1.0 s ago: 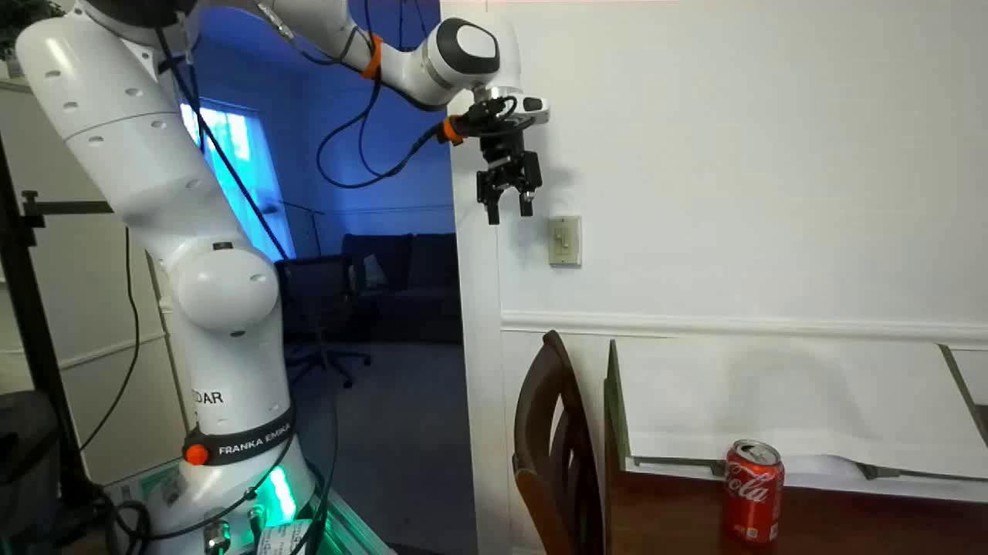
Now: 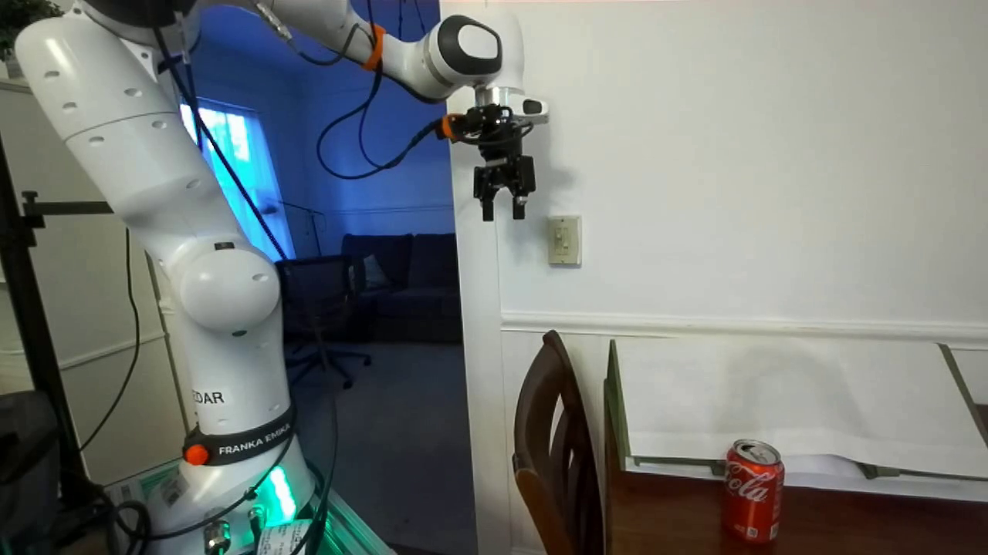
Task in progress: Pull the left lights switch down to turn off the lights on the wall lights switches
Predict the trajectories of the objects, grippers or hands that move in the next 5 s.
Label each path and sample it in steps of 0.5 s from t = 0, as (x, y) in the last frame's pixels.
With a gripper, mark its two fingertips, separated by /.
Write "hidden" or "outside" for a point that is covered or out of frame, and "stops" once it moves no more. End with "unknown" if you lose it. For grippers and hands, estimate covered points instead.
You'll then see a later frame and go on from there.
gripper: (520, 218)/(492, 221) (519, 221)/(498, 207) (524, 233)/(515, 206) (531, 237)/(524, 208) (530, 244)/(525, 215) (530, 258)/(530, 226) (536, 259)/(538, 226) (541, 262)/(543, 229) (548, 264)/(551, 230) stops

